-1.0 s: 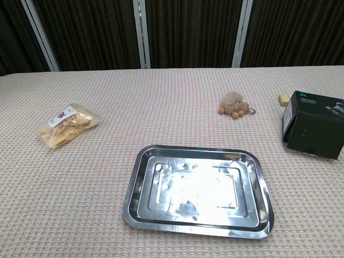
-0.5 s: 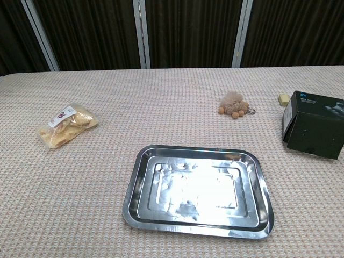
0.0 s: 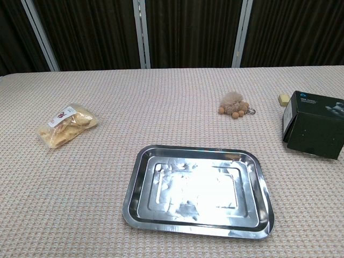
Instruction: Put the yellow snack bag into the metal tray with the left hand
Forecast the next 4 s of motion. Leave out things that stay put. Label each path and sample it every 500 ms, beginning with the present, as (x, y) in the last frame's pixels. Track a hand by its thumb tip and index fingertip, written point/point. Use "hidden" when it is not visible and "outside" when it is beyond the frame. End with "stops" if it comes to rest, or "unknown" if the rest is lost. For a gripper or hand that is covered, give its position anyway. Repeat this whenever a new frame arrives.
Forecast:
yellow snack bag: (68, 126) (68, 126) (68, 126) (76, 124) (95, 120) (146, 126) (191, 172) (199, 188) (199, 188)
left robot hand: outside (0, 127)/(5, 88) (39, 130)/(60, 91) (72, 134)/(91, 103) (94, 126)/(110, 106) (137, 136)/(167, 102) (163, 155)/(201, 97) (88, 128)/(118, 64) (1, 118)/(26, 58)

